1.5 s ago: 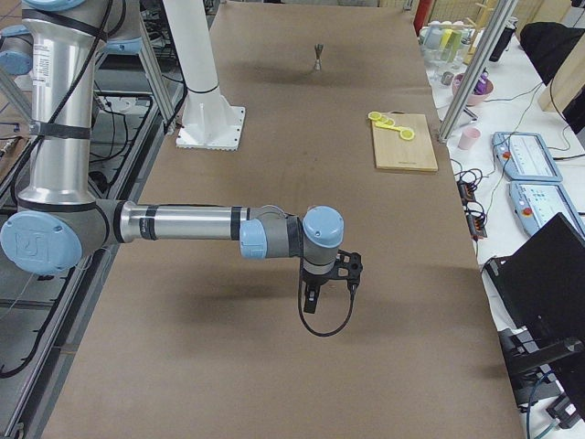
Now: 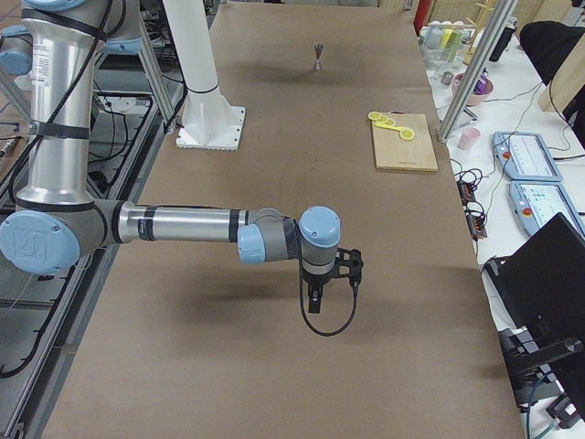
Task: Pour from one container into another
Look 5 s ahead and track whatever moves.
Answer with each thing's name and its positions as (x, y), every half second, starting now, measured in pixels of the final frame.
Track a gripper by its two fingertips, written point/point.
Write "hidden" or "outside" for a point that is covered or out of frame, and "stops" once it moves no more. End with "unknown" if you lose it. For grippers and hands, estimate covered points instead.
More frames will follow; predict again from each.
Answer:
robot's left gripper: outside outside outside outside outside outside/(337, 0) (338, 1)/(336, 10) (334, 11)/(333, 19) (334, 14)/(334, 23) (333, 13)/(334, 22) (328, 21)/(329, 30)
robot's right gripper: (316, 277)/(314, 307) (321, 275)/(321, 305) (327, 280)/(330, 311) (334, 281)/(337, 312) (333, 284)/(338, 314) (327, 279)/(340, 307) (326, 267)/(346, 290) (316, 250)/(339, 270) (303, 245)/(328, 259) (302, 245)/(328, 258) (314, 249)/(339, 261)

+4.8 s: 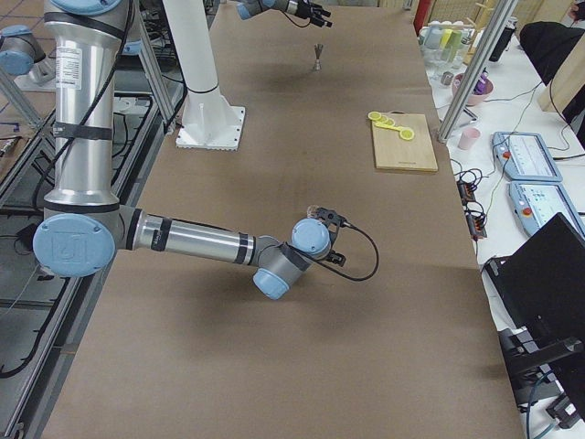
robot's left gripper: (330, 17)/(331, 27) (323, 25)/(324, 34) (320, 34)/(321, 43) (319, 41)/(320, 50) (319, 44)/(320, 52) (319, 48)/(320, 57) (318, 52)/(319, 61) stops
robot's right gripper: (311, 248)/(336, 260) (314, 244)/(339, 256) (307, 229)/(331, 240) (303, 222)/(326, 233) (302, 222)/(324, 232) (302, 220)/(324, 230) (302, 217)/(322, 225) (306, 215)/(324, 223) stops

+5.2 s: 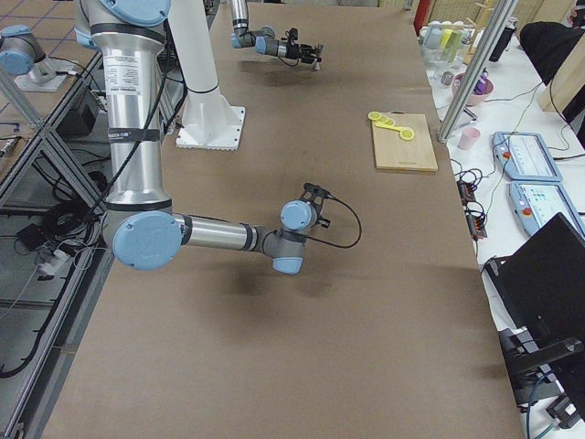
robot's left gripper: (320, 54)/(321, 61) (322, 56)/(322, 60) (322, 57)/(322, 59) (322, 56)/(322, 59) (322, 56)/(322, 58) (323, 58)/(323, 61) (328, 69)/(328, 72) (340, 79)/(339, 82) (347, 87)/(345, 90) (354, 100)/(350, 103) (350, 112)/(345, 114)
robot's right gripper: (310, 213)/(321, 218) (314, 209)/(326, 214) (325, 197)/(337, 202) (329, 198)/(341, 204) (334, 200)/(346, 207) (335, 193)/(347, 199) (337, 176)/(349, 181) (331, 151)/(343, 156) (328, 135)/(339, 140) (325, 132)/(337, 137) (323, 132)/(334, 136)

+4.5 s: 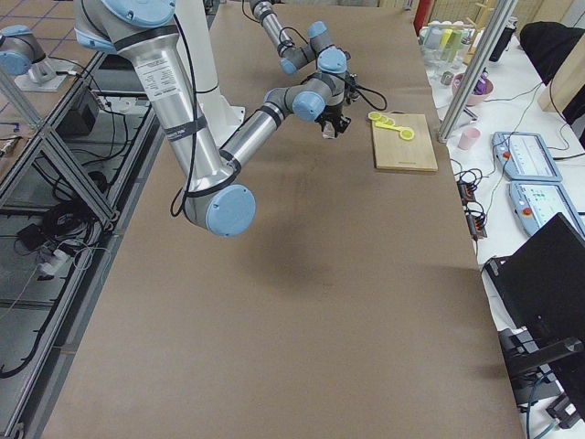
small clear glass cup: (329, 130) (328, 129) (328, 128) (326, 125) (323, 122) (319, 121) stops
robot's left gripper: (354, 102)/(350, 104) (349, 113)/(345, 114) (337, 119)/(333, 120) (326, 125)/(321, 126) (325, 129)/(320, 130) stops
robot's right gripper: (325, 132)/(336, 137) (323, 132)/(334, 136) (323, 131)/(334, 136) (323, 126)/(334, 131) (319, 122)/(330, 127) (312, 123)/(323, 128) stops

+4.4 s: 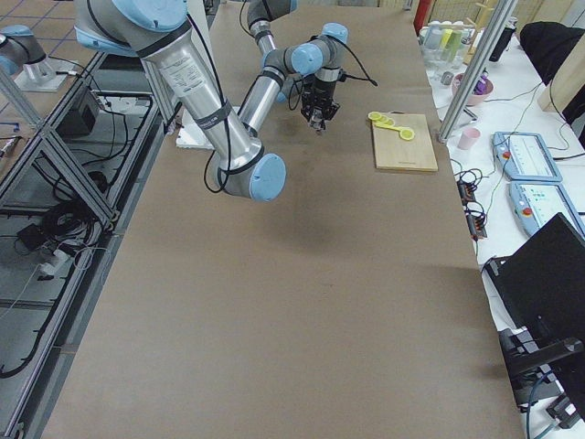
steel jigger: (320, 122) (320, 122) (319, 122) (319, 122) (319, 122) (319, 122) (319, 122) hidden hidden hidden (321, 86)
small clear glass cup: (316, 119) (315, 119) (314, 118) (314, 118) (315, 117) (315, 115) (314, 118) (312, 127) (311, 136) (309, 169) (312, 194)
robot's left gripper: (323, 131)/(319, 132) (322, 131)/(317, 132) (322, 131)/(317, 132) (322, 131)/(317, 132) (322, 131)/(317, 131) (322, 130)/(317, 131) (321, 130)/(317, 131) (321, 131)/(316, 132) (322, 127)/(317, 128) (323, 115)/(319, 116) (325, 94)/(321, 95)
robot's right gripper: (310, 123)/(321, 128) (309, 122)/(320, 127) (307, 122)/(318, 127) (307, 121)/(318, 126) (307, 121)/(318, 126) (308, 120)/(319, 125) (304, 117)/(316, 122) (304, 122)/(316, 127) (305, 138)/(318, 142) (304, 169)/(317, 173) (308, 197)/(321, 203)

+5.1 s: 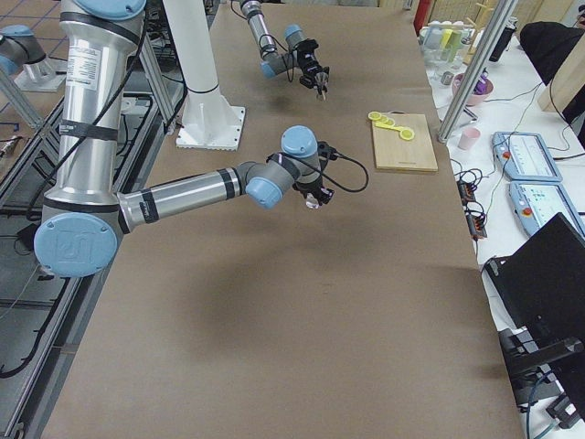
steel jigger: (321, 86) (318, 63) (321, 47) (326, 35) (328, 37) (329, 39) (331, 40) (334, 41) stops
small clear glass cup: (313, 198) hidden hidden (333, 235) (331, 237) (330, 240) stops
robot's left gripper: (325, 88)/(321, 90) (322, 65)/(318, 67) (331, 45)/(329, 47) (331, 38)/(329, 41) (332, 35)/(332, 38) (334, 40)/(334, 43) (335, 43)/(335, 45) (336, 45)/(337, 48) (341, 42)/(342, 44) stops
robot's right gripper: (309, 203)/(322, 209) (313, 227)/(326, 234) (323, 238)/(336, 244) (324, 242)/(336, 248) (322, 243)/(334, 248) (323, 243)/(335, 248) (320, 240)/(337, 247) (315, 238)/(337, 249) (309, 248)/(331, 262) (304, 247)/(319, 271) (293, 241)/(294, 270)

